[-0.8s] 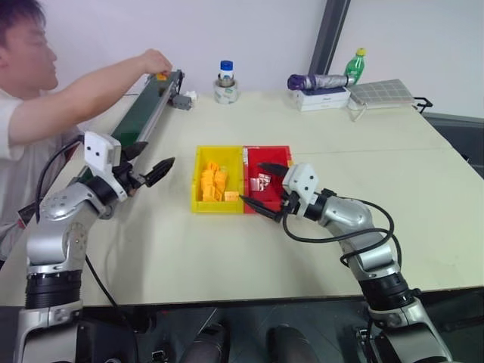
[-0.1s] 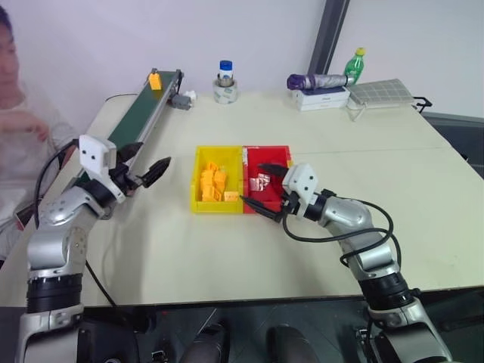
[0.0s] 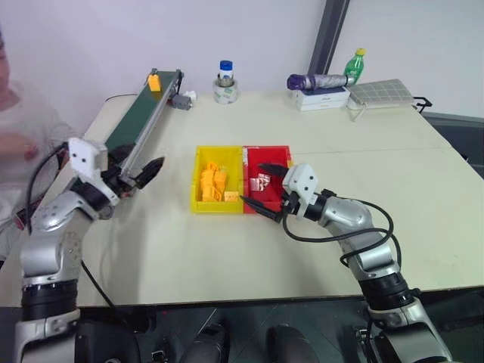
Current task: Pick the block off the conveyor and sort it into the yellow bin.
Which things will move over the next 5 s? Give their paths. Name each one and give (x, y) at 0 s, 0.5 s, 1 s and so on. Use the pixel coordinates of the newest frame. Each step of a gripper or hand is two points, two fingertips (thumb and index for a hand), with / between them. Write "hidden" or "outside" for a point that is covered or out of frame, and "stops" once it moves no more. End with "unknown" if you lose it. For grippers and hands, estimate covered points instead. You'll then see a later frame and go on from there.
yellow toy block: (154, 82) (150, 90) (145, 98) (139, 107) (131, 117) (124, 128) (114, 140) (109, 150) (187, 132) (229, 170) (231, 181)
left gripper: (135, 144)/(164, 157) (81, 168)/(121, 170) (61, 176)/(104, 174) (63, 173)/(105, 172) (69, 158)/(109, 158) (78, 139)/(116, 141) (92, 142)/(124, 144) (98, 148)/(118, 150) (180, 127)/(200, 132) (209, 141)/(236, 150) (144, 141)/(170, 154)
human hand: (23, 157)/(29, 159) (24, 200)/(25, 209) (25, 217)/(23, 228) (24, 215)/(22, 228) (24, 214)/(23, 227) (25, 212)/(25, 226) (16, 216)/(19, 228) (15, 217)/(18, 231) (13, 219)/(17, 234) (15, 218)/(19, 233) (14, 216)/(15, 232)

